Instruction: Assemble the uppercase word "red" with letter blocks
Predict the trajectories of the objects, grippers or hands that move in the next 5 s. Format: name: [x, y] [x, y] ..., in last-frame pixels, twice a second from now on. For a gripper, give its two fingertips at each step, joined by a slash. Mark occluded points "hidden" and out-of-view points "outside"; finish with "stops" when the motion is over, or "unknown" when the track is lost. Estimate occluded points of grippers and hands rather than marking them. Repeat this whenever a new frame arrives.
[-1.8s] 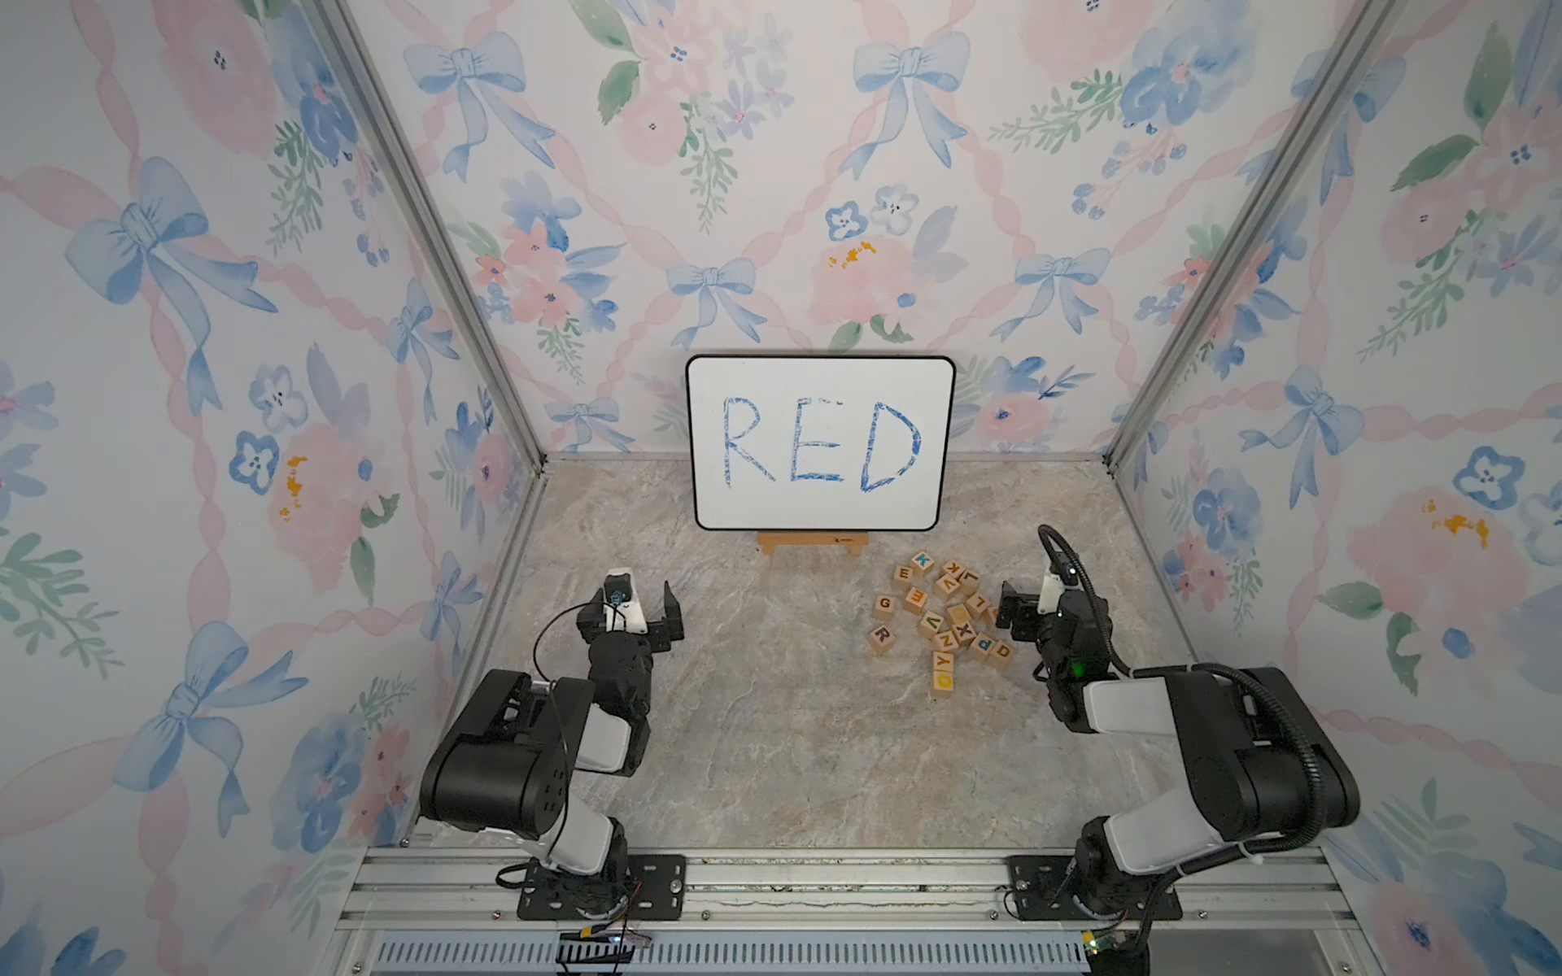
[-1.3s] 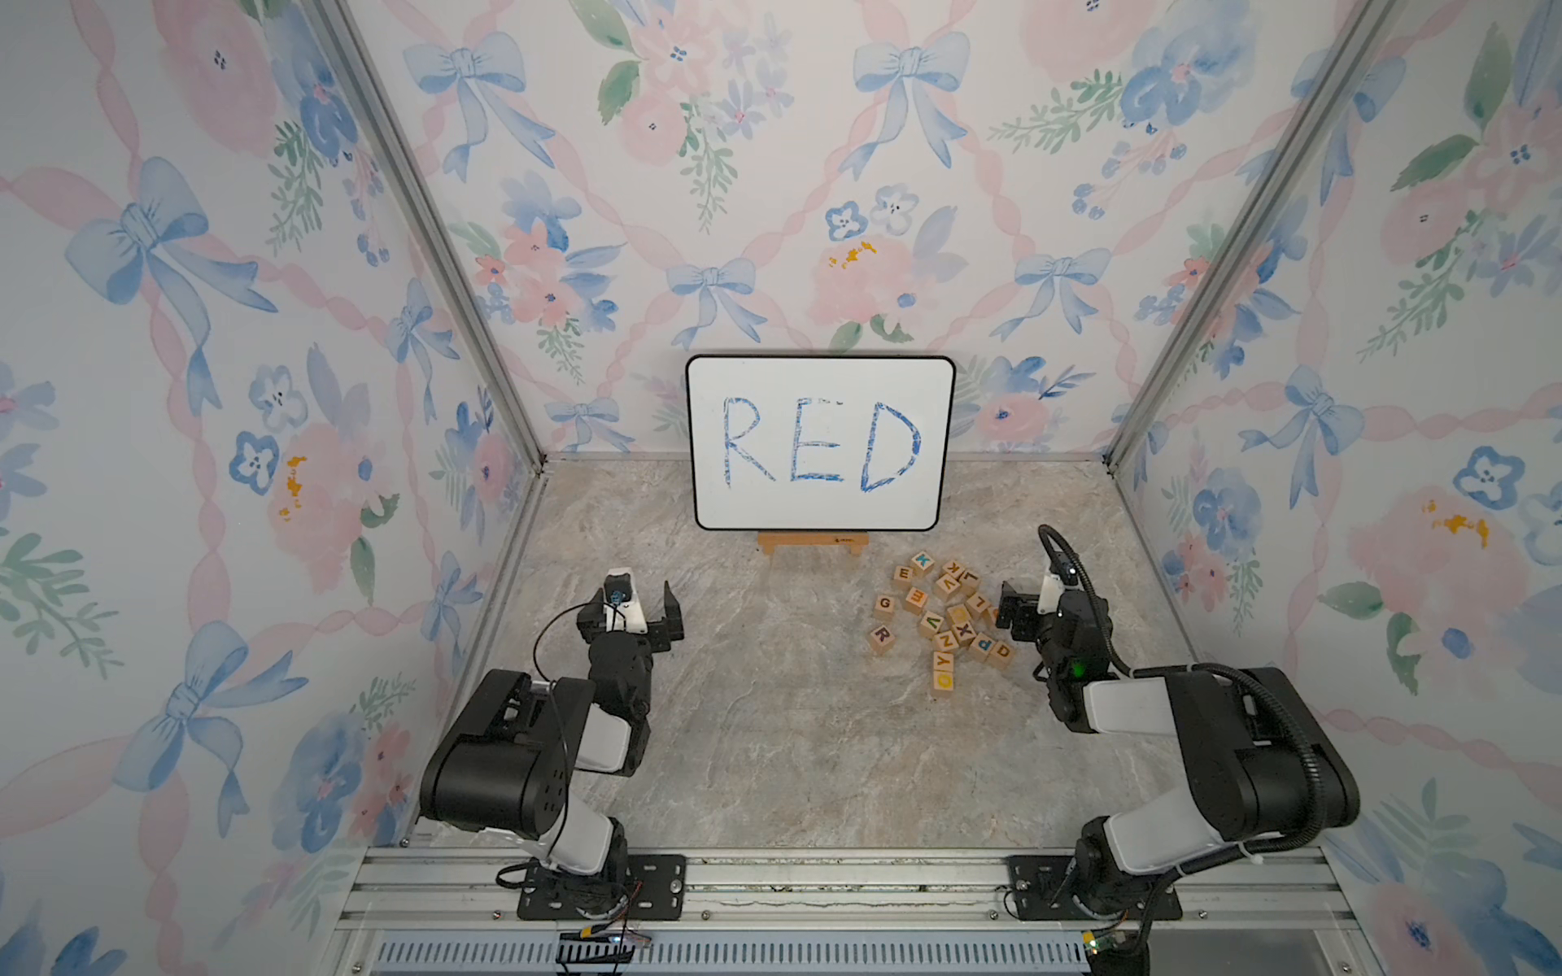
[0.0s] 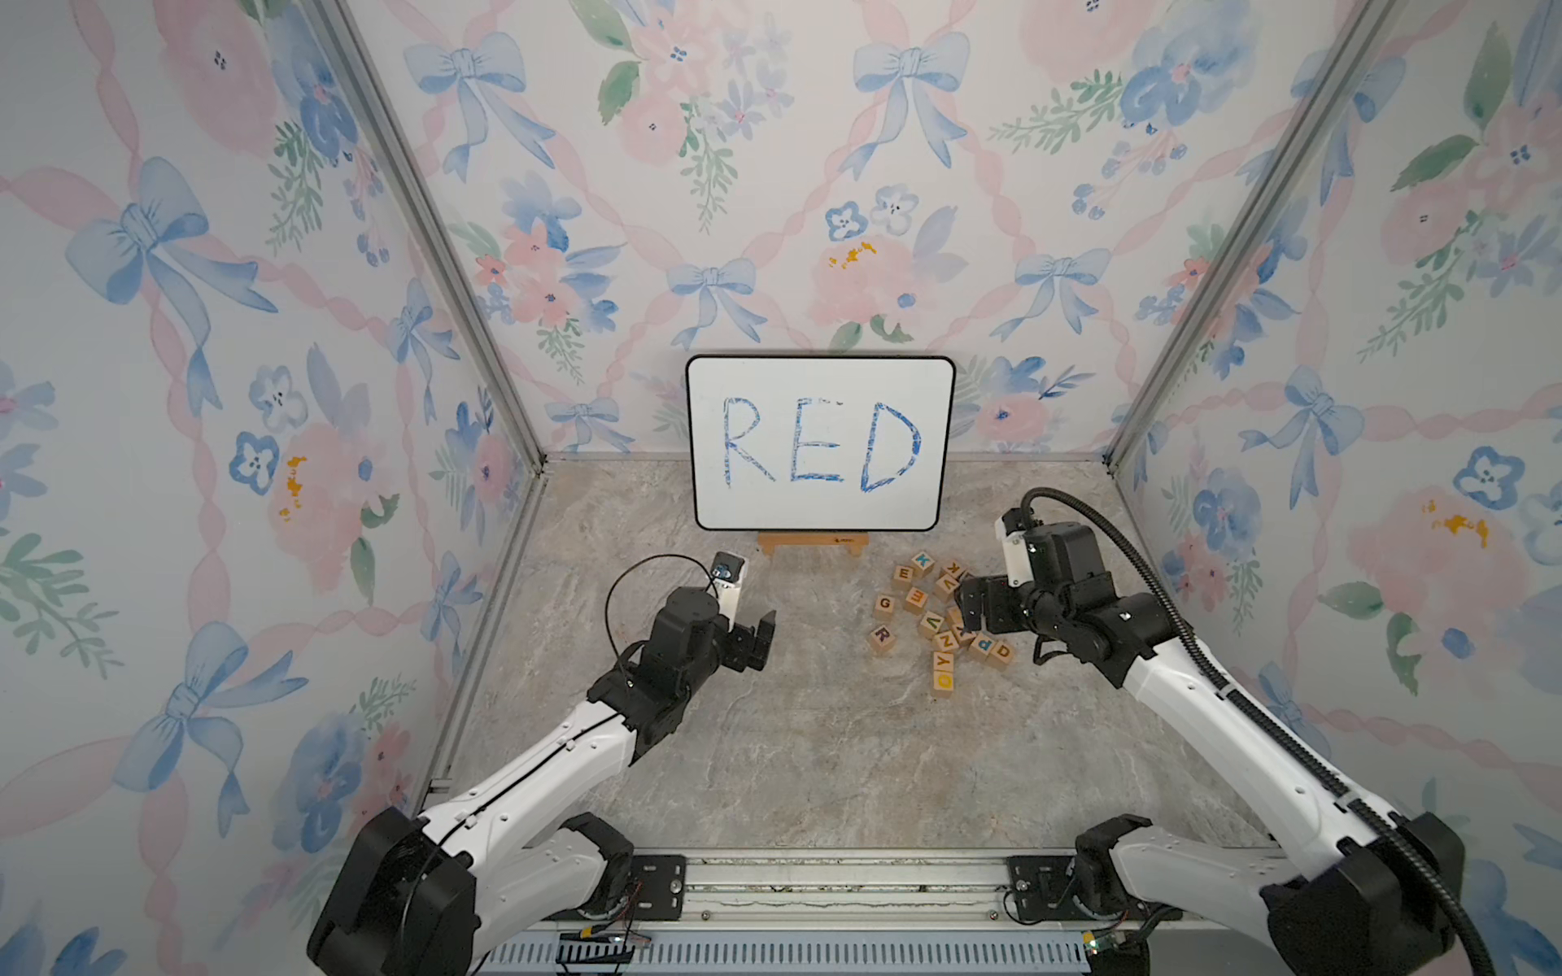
robot's left gripper: [713, 592]/[773, 615] [753, 613]/[810, 645] [774, 642]/[828, 678] [806, 625]/[852, 668] [841, 623]/[876, 675] [872, 623]/[898, 661] [881, 619]/[908, 656] [877, 628]/[899, 656] [879, 632]/[898, 654] stops
robot's right gripper: [956, 594]/[1018, 588] [946, 656]/[1011, 646] [963, 678]/[1029, 673] [959, 679]/[1026, 673] [971, 669]/[1040, 667] [972, 668]/[1038, 670] [981, 662]/[1045, 669] stops

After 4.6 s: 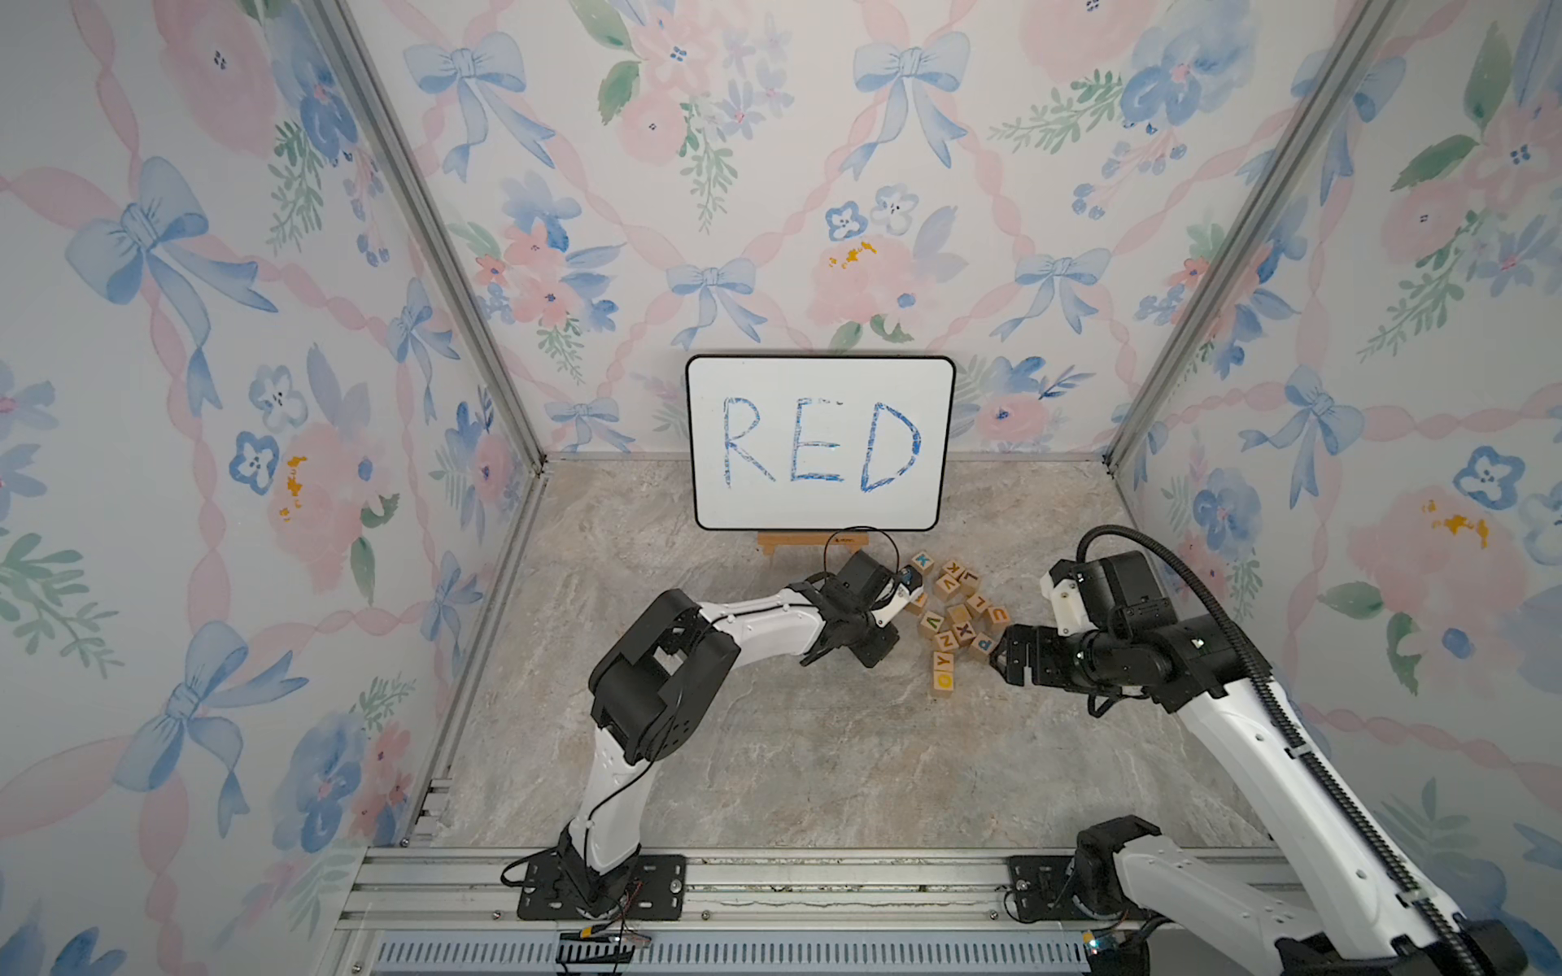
robot's left gripper: [881, 631]/[892, 643] [883, 632]/[895, 643] [861, 613]/[875, 622] [812, 616]/[828, 622] [759, 634]/[776, 638] [716, 646]/[733, 648] [708, 659]/[724, 661] [718, 641]/[734, 642] [714, 640]/[737, 640] [697, 637]/[754, 639] [700, 625]/[758, 626]
robot's right gripper: [993, 659]/[1058, 668] [990, 660]/[1053, 669] [952, 647]/[1010, 648] [895, 641]/[950, 632] [853, 654]/[909, 636] [801, 680]/[857, 648] [765, 705]/[818, 666] [765, 701]/[819, 661] [765, 696]/[819, 656] [767, 693]/[821, 653] [786, 675]/[842, 641]

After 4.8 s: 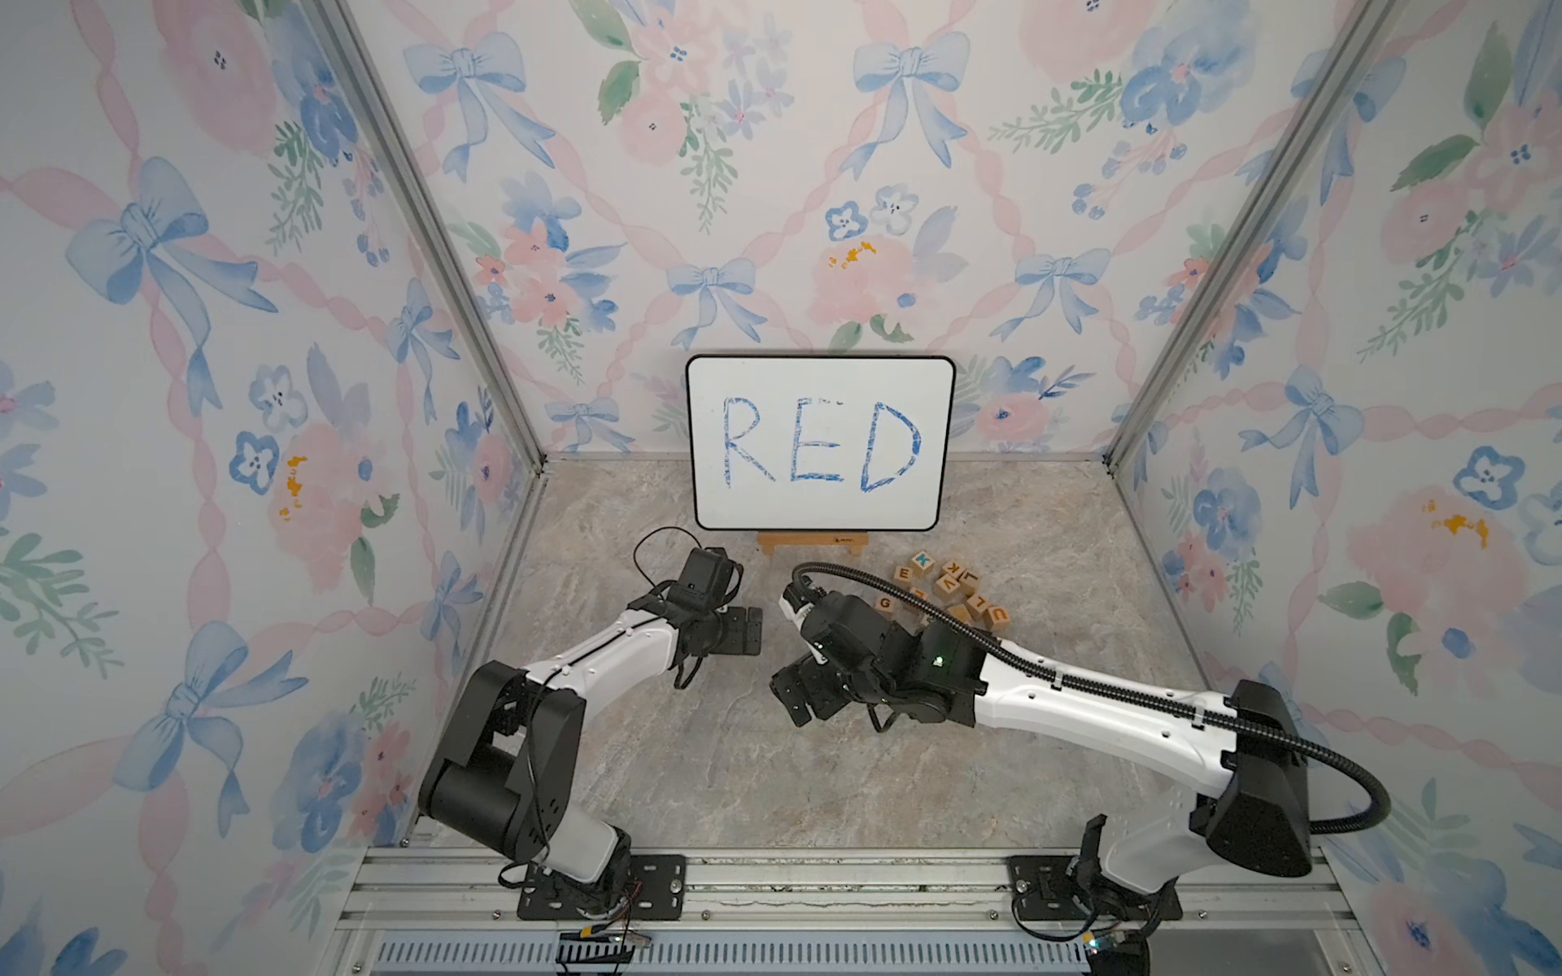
robot's left gripper: [699, 631]/[756, 633] [705, 612]/[763, 614] [747, 592]/[804, 599] [803, 578]/[859, 588] [844, 565]/[899, 577] [861, 559]/[910, 570] [877, 565]/[918, 577] [883, 567]/[918, 577] stops
robot's right gripper: [774, 685]/[830, 647] [812, 654]/[869, 625] [853, 622]/[913, 601] [908, 605]/[971, 593] [951, 609]/[1013, 605] [963, 607]/[1025, 607] stops

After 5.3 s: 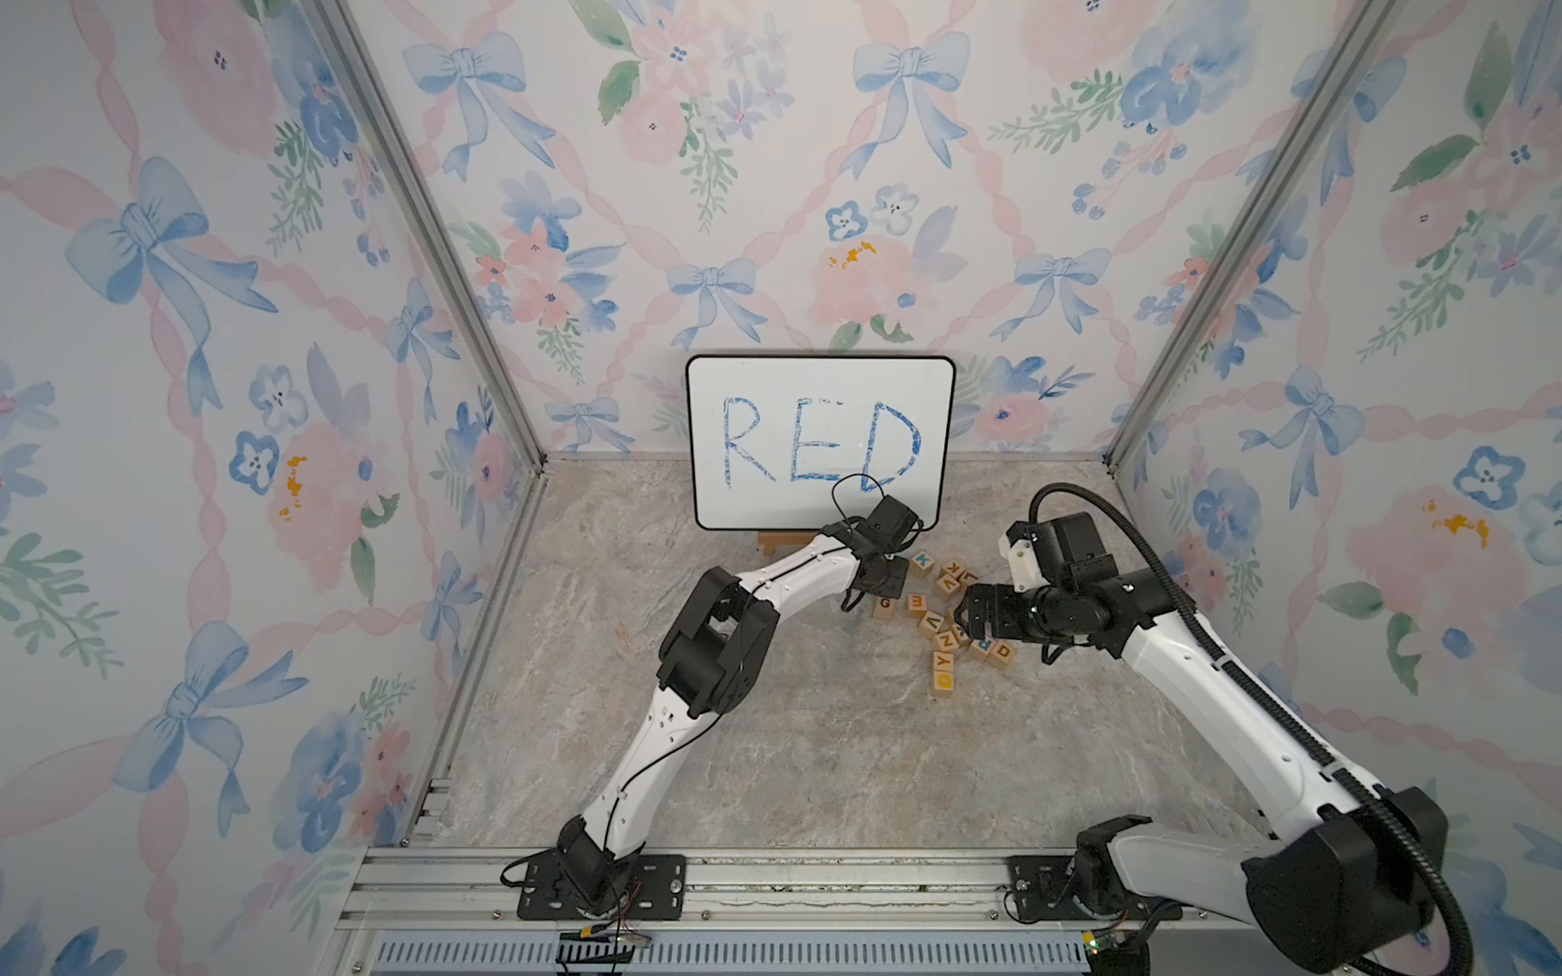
robot's left gripper: [876, 577]/[890, 581] [849, 583]/[864, 587] [821, 605]/[837, 609] [795, 623]/[811, 626] [765, 636]/[782, 638] [758, 646]/[774, 648] [764, 649]/[780, 650] [765, 645]/[786, 647] [758, 642]/[797, 645] [757, 618]/[813, 621] [776, 602]/[833, 607]
robot's right gripper: [957, 616]/[1016, 621] [916, 628]/[974, 624] [890, 645]/[948, 634] [864, 666]/[923, 650] [833, 684]/[893, 661] [814, 689]/[874, 663] [816, 684]/[876, 659] [818, 685]/[878, 658] [822, 677]/[883, 652] [834, 664]/[895, 641] [868, 647]/[930, 630]

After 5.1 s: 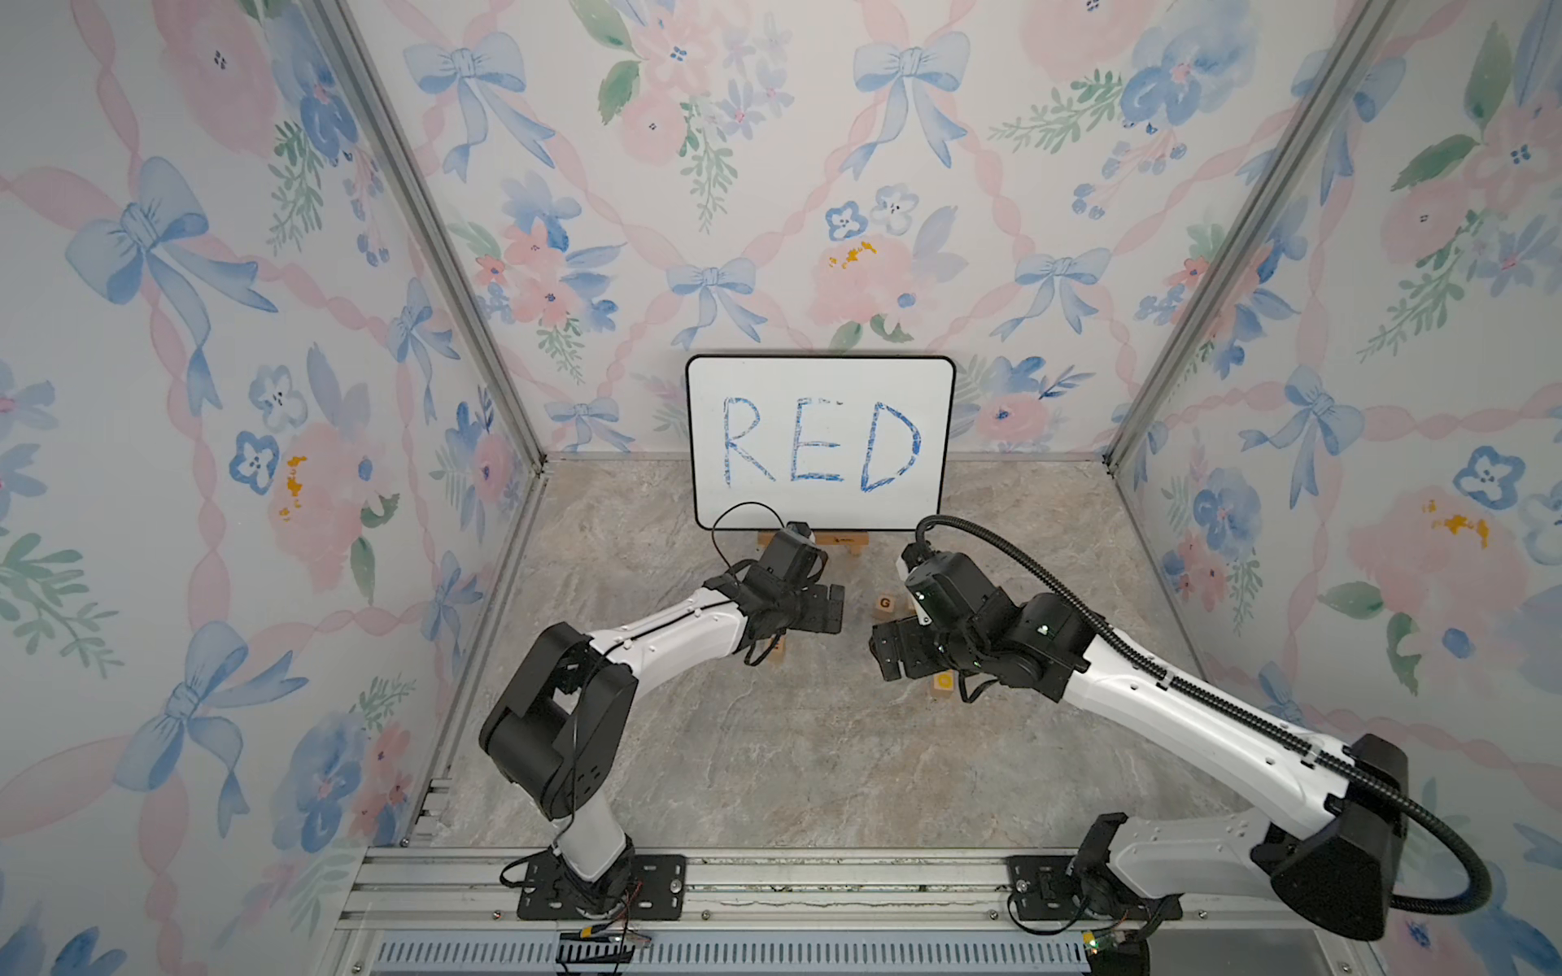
robot's left gripper: [784, 601]/[840, 607] [820, 614]/[877, 626] [851, 623]/[908, 638] [866, 631]/[920, 660] [865, 636]/[918, 669] [868, 639]/[920, 672] [868, 641]/[920, 675] [870, 643]/[920, 677] [869, 637]/[920, 672] [832, 621]/[886, 654] [769, 636]/[825, 662]
robot's right gripper: [873, 644]/[935, 628] [919, 655]/[982, 645] [973, 664]/[1040, 671] [1003, 651]/[1069, 672] [1007, 639]/[1059, 665] [999, 635]/[1041, 660] [995, 656]/[1031, 677] [1002, 665]/[1019, 674] [995, 651]/[1014, 658] [942, 631]/[961, 634] [860, 638]/[879, 637]

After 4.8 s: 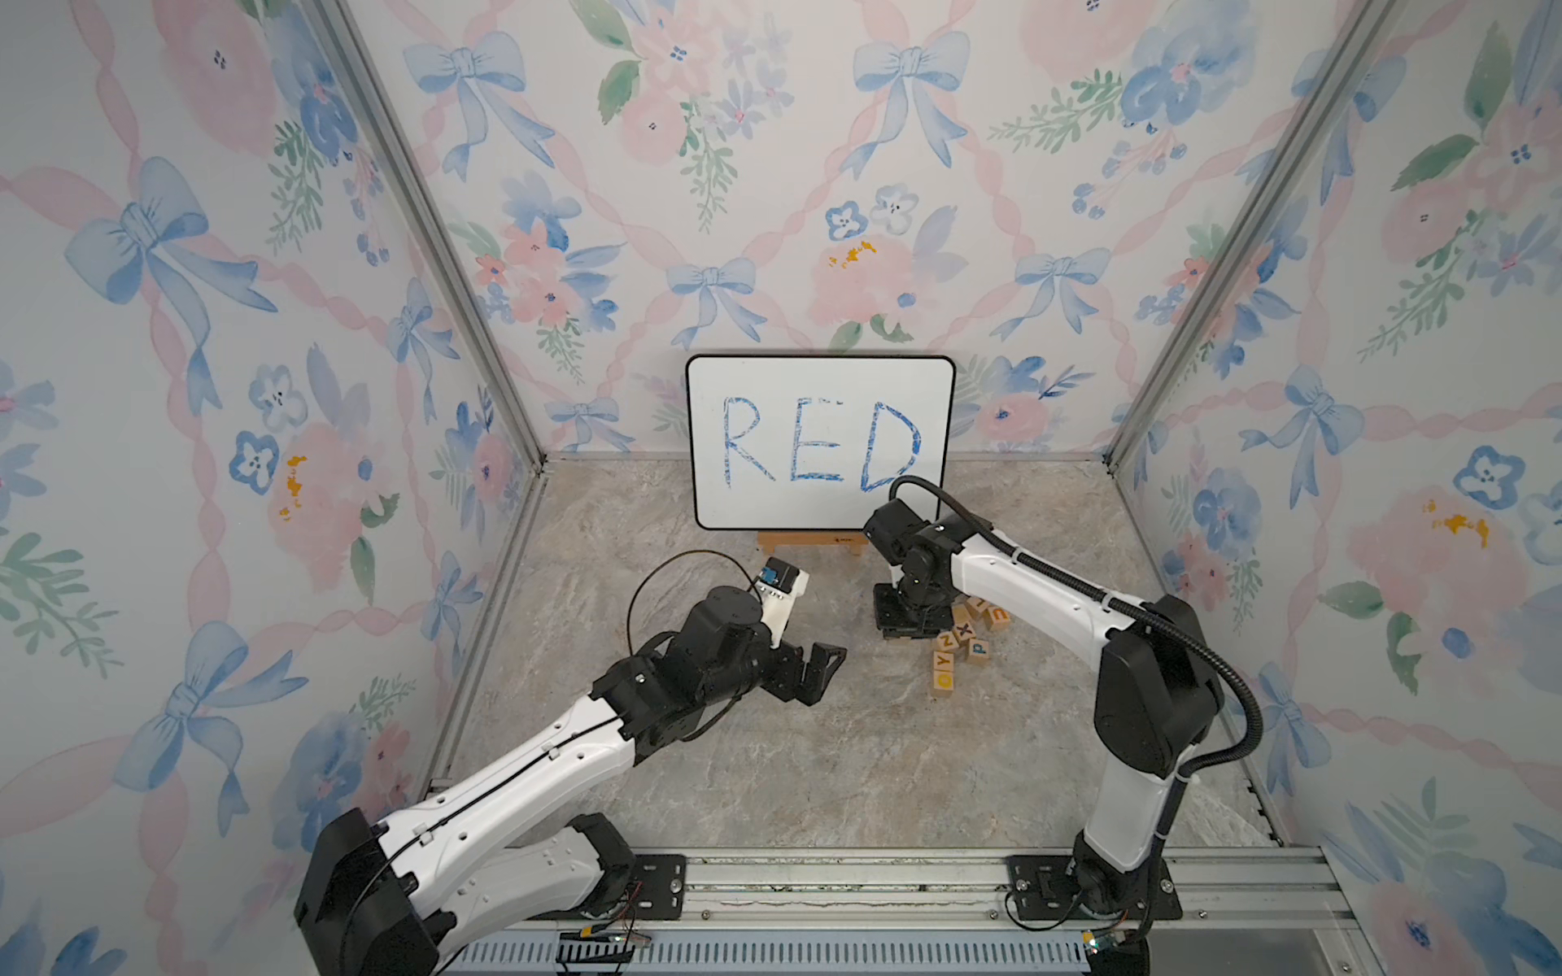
robot's left gripper: [788, 626]/[844, 655] [749, 645]/[806, 668] [741, 652]/[799, 675] [740, 655]/[798, 677] [741, 657]/[799, 678] [738, 655]/[797, 675] [708, 627]/[769, 628] [715, 634]/[774, 632] [704, 611]/[763, 610] [655, 595]/[715, 588] [603, 623]/[666, 612]
robot's right gripper: [888, 635]/[906, 636] [830, 649]/[848, 648] [816, 654]/[833, 652] [809, 649]/[827, 647] [809, 653]/[827, 652] [796, 656]/[842, 655] [808, 626]/[868, 630] [835, 623]/[895, 628] [856, 618]/[915, 619] [959, 597]/[1017, 604] [1022, 612]/[1082, 623]

